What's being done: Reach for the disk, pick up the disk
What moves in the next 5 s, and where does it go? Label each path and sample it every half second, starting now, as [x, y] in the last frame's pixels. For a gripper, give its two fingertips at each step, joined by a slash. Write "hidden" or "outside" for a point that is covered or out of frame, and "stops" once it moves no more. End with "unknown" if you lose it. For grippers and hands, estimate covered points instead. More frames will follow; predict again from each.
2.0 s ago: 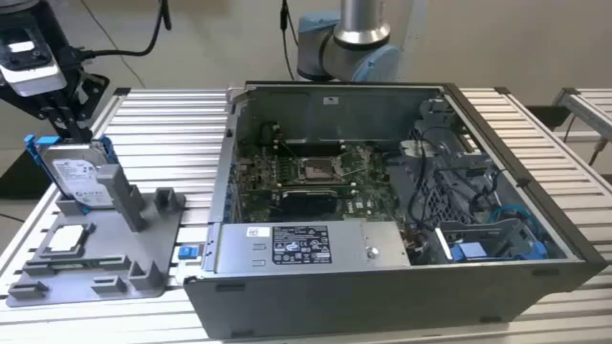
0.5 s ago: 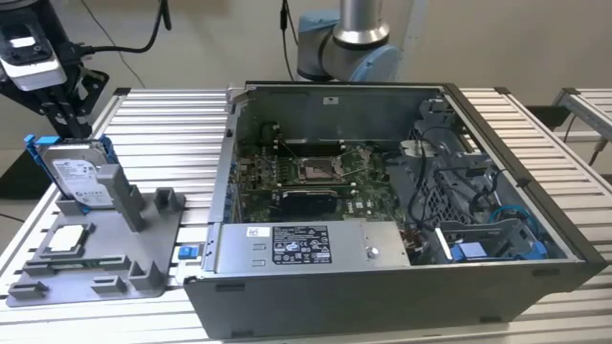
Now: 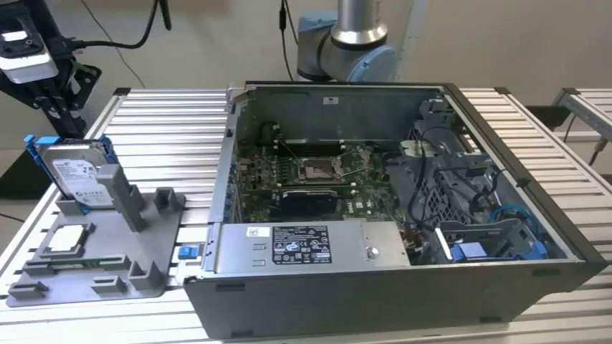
gripper: [79, 129]/[79, 129] [64, 128]/[64, 128] [48, 128]/[48, 128] [43, 129]/[43, 129] stops

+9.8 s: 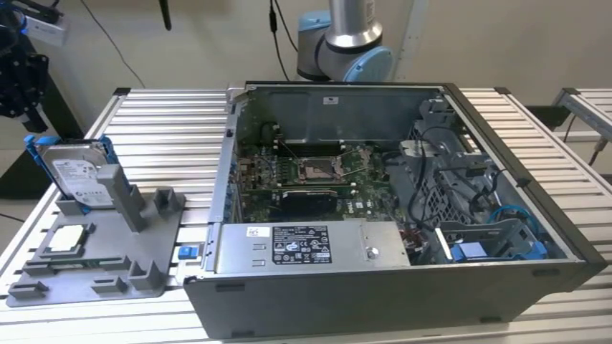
gripper: [41, 131]/[41, 131] [41, 131]/[41, 131] [52, 111]/[19, 141] [55, 109]/[16, 144] [59, 113]/[21, 149] [62, 118]/[27, 154] [65, 122]/[33, 159] [66, 127]/[37, 163] [67, 131]/[40, 168] [70, 136]/[44, 172] [72, 140]/[47, 176]

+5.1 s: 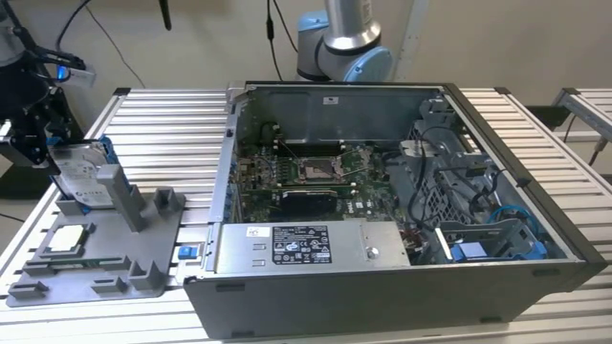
gripper: [73, 141]/[48, 177] [75, 144]/[51, 181] [77, 144]/[55, 181] [77, 145]/[54, 182] [78, 146]/[56, 183] [72, 169]/[72, 169] stops

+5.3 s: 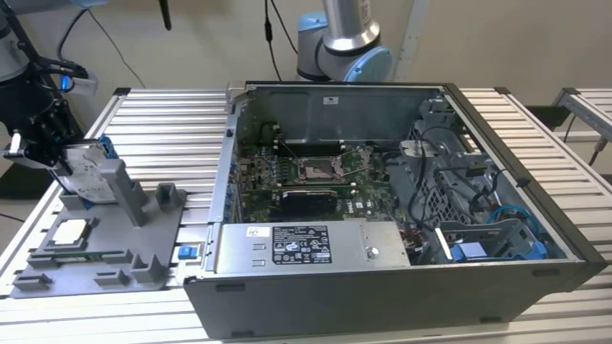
hard disk in blue caddy: [84, 171] [84, 170] [83, 169] [83, 169] [81, 166] [77, 158] [72, 148] [65, 138] [57, 125] [50, 112] [42, 99]
gripper: [72, 169]/[72, 169] [72, 169]/[72, 169] [71, 169]/[71, 169] [70, 167]/[70, 167] [66, 162]/[66, 162] [60, 153]/[60, 153] [54, 144]/[54, 144] [47, 134]/[47, 134] [39, 121]/[39, 121] [30, 108]/[30, 108] [20, 94]/[20, 94]

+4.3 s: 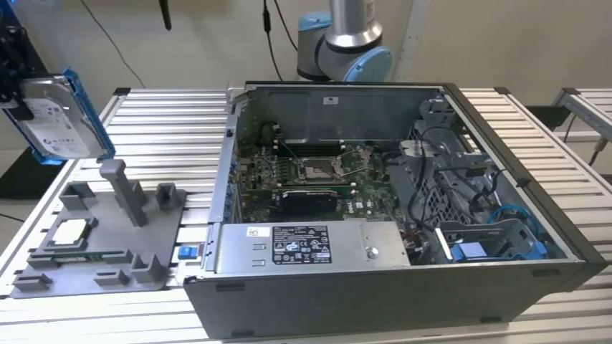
hard disk in blue caddy: [53, 118] [45, 104] [38, 91] [30, 77] [23, 64] [18, 53] [13, 41] [8, 30] [6, 23] [21, 22] [38, 22]
gripper: [33, 114]/[33, 114] [24, 100]/[24, 100] [15, 86]/[15, 86] [5, 71]/[5, 71] outside outside outside outside outside outside outside

